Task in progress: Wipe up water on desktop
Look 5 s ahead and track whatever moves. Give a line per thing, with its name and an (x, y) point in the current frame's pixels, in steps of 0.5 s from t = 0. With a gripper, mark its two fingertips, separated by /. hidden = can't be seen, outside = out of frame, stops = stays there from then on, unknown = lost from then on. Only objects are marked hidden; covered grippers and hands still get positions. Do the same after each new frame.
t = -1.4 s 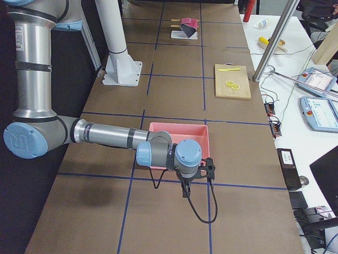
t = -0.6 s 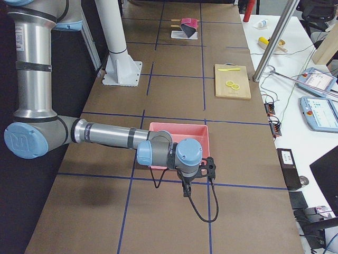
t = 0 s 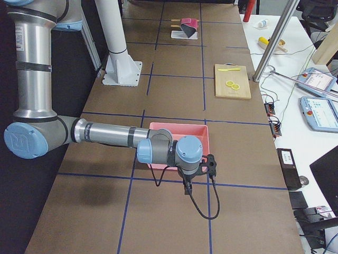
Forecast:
pink and grey cloth: (189, 26) (189, 26) (189, 26) (189, 26) (189, 26) (189, 26) (189, 26) (189, 26) (191, 23) (195, 18) (200, 13)
robot's left gripper: outside (190, 3)/(189, 5) (192, 11)/(191, 13) (192, 15)/(191, 17) (191, 18)/(189, 20) (190, 19)/(189, 21) (190, 20)/(189, 21) (190, 20)/(189, 20) (192, 17)/(192, 17) (196, 8)/(196, 8) outside
robot's right gripper: (186, 169)/(187, 189) (186, 167)/(187, 187) (187, 166)/(188, 186) (187, 165)/(188, 185) (187, 165)/(188, 185) (187, 165)/(188, 185) (187, 165)/(188, 185) (187, 165)/(189, 185) (187, 165)/(189, 184) (190, 161)/(192, 181) (194, 159)/(197, 178)

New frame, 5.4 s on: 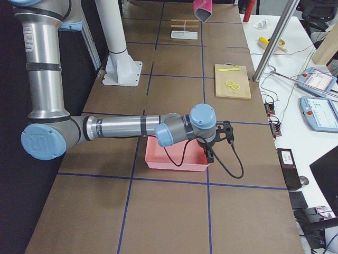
pink and grey cloth: (203, 9) (200, 23) (198, 32) (197, 41) (195, 49) (194, 50) (193, 50) (191, 52) (189, 53) stops
robot's left gripper: (203, 1)/(203, 1) (200, 15)/(200, 15) (199, 27)/(199, 27) (198, 34)/(198, 34) (195, 41)/(195, 41) (195, 42)/(195, 42) (191, 45)/(191, 45) (190, 45)/(190, 45) (190, 45)/(190, 45) (190, 45)/(190, 45) (189, 42)/(194, 42)
robot's right gripper: (205, 140)/(209, 158) (211, 90)/(216, 105) (204, 60)/(211, 72) (194, 48)/(201, 58) (187, 46)/(195, 54) (180, 46)/(189, 53) (178, 46)/(187, 53) (179, 46)/(187, 53) (181, 49)/(184, 52) (181, 50)/(182, 51) (181, 49)/(181, 49)

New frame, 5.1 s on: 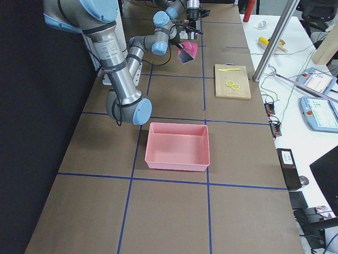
pink and grey cloth: (187, 52) (186, 55) (181, 64) (177, 74) (172, 85) (178, 96) (188, 107) (192, 109) (190, 104) (182, 99) (171, 95)
robot's left gripper: (190, 41)/(195, 40) (198, 28)/(204, 27) (206, 13)/(210, 13) (212, 0)/(215, 2) outside outside stops
robot's right gripper: (181, 49)/(181, 49) (179, 51)/(180, 51) (174, 58)/(175, 59) (174, 69)/(174, 70) (170, 78)/(170, 78) (167, 88)/(168, 89) (184, 107)/(184, 107) (196, 115)/(197, 116) (188, 106)/(188, 106) (166, 91)/(166, 92) (157, 89)/(157, 89)

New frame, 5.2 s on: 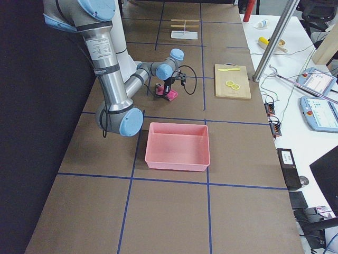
pink and grey cloth: (167, 93) (179, 100) (191, 107) (194, 111) (193, 114) (189, 126) (183, 141) (180, 148) (180, 148) hidden hidden
robot's right gripper: (164, 94)/(164, 94) (181, 108)/(181, 108) (190, 106)/(190, 107) (195, 91)/(195, 92) (193, 102)/(193, 103) (183, 121)/(184, 122) (183, 120)/(184, 128) (187, 122)/(189, 138) (189, 142)/(189, 160) (189, 149)/(190, 167) (188, 162)/(188, 182)

